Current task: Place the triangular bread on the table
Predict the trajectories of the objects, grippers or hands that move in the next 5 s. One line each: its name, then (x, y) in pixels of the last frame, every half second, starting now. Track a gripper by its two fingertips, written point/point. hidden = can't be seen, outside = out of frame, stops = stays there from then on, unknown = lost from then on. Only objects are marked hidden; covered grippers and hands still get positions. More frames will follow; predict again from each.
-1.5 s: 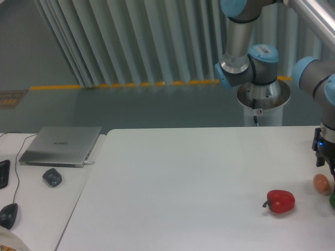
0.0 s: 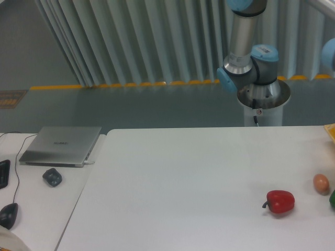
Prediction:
triangular bread: hidden hidden hidden hidden hidden hidden hidden hidden hidden (320, 152) (293, 163)
gripper: outside outside outside outside outside outside outside outside outside (313, 146)/(313, 146) (309, 157)/(290, 139)

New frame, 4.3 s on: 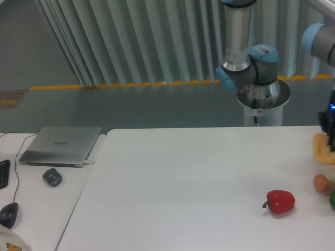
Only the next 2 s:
triangular bread: (331, 151) (306, 152) (277, 177) (271, 183) (271, 183)
gripper: outside (302, 150)/(301, 149) (311, 157)/(291, 139) (331, 164)/(313, 145) outside

